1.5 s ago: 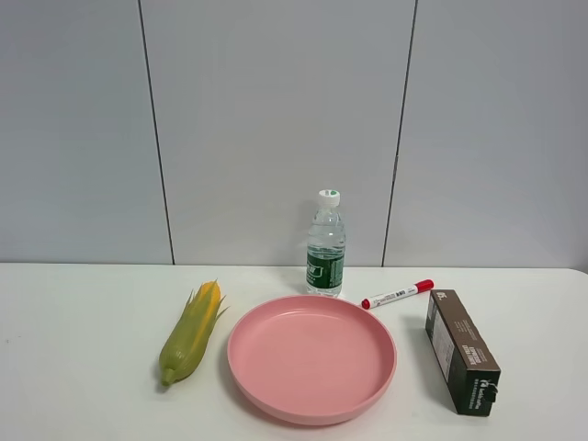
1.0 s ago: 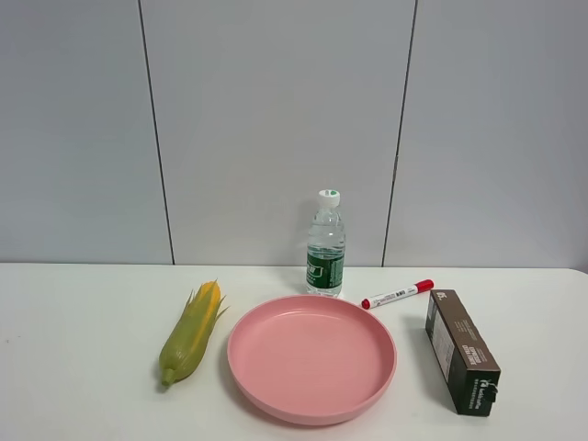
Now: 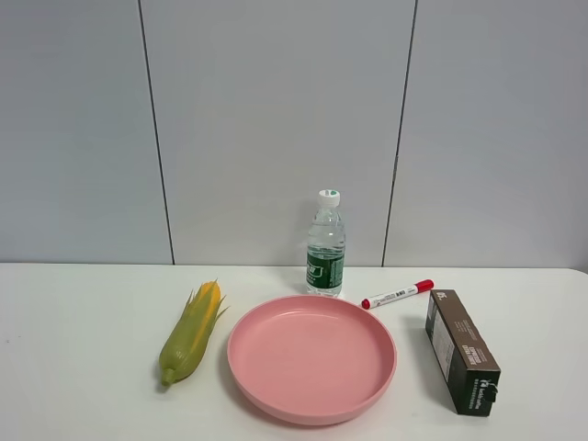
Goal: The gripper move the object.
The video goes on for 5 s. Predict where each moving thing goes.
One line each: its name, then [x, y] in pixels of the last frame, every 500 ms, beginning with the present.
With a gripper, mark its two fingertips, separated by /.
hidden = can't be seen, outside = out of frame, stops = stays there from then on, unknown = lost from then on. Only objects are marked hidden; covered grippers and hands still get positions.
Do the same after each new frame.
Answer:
dark brown coffee box: [462, 351] [462, 351] [462, 351] [462, 351] [462, 351] [462, 351] [462, 351] [462, 351] [461, 352] [462, 323] [435, 269]
black gripper: outside outside outside outside outside [451, 280]/[533, 300] [438, 296]/[517, 312] [427, 322]/[502, 334] [428, 349]/[487, 353] [437, 332]/[472, 326] [406, 283]/[433, 272]

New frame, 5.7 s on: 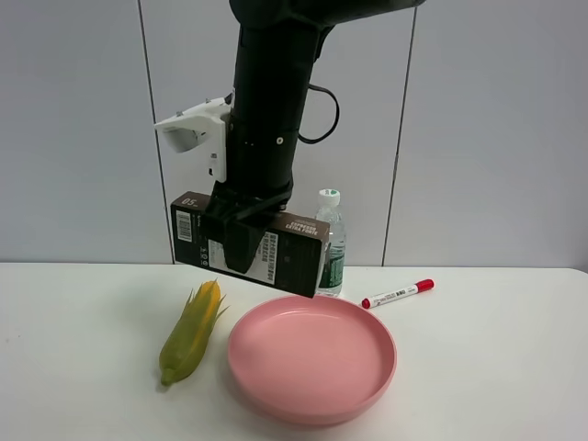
dark brown coffee box: [250, 243] [173, 303] [146, 373] [151, 390] [155, 393] stops
black gripper: [237, 273]/[250, 260] [163, 338]/[173, 321] [142, 410]/[149, 390] [146, 426]/[153, 404] [145, 432]/[161, 402] [142, 438]/[169, 400] [173, 318]/[216, 278] [265, 167]/[319, 134] [434, 193]/[498, 168] outside outside

